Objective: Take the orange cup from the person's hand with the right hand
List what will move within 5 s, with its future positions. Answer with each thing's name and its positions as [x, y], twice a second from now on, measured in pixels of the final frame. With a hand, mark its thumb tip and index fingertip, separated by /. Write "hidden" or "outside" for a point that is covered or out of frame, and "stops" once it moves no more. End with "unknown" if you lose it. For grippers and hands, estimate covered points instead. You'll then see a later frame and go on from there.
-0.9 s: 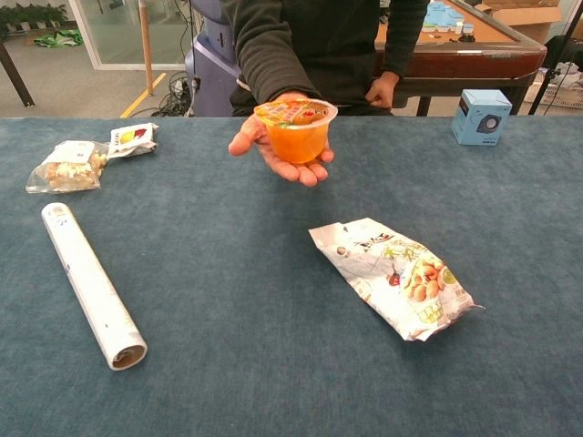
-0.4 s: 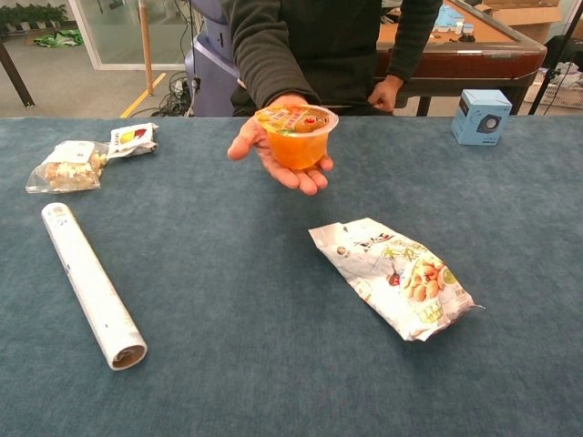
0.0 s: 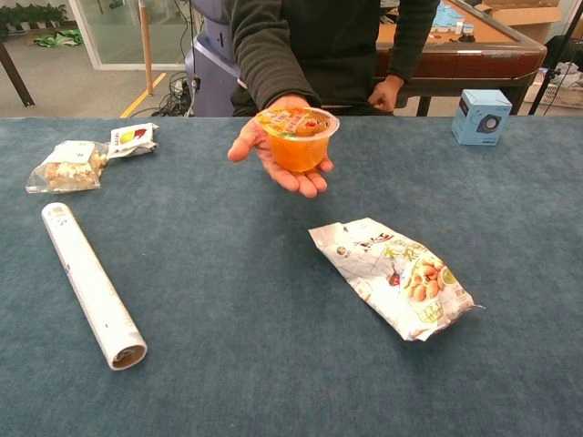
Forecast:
orange jelly cup: [298, 137] [294, 136] [296, 134] [295, 134] [291, 135] [345, 87] [430, 112] [429, 163] [423, 193] stops
robot hand: outside [468, 147]/[393, 61] [353, 148]/[291, 77] [316, 161]/[257, 98] [293, 148]/[252, 112] [346, 100]/[305, 58] [429, 126]/[390, 84] [429, 176]/[394, 140] [431, 206]/[393, 165] [458, 204]/[406, 127] outside
human hand on the left: [231, 157]/[293, 188] [226, 156]/[288, 188] [222, 153]/[289, 187] [222, 153]/[289, 185] [221, 157]/[287, 185] [224, 153]/[292, 176] [227, 152]/[295, 174] [229, 151]/[295, 172] [231, 149]/[297, 170] stops

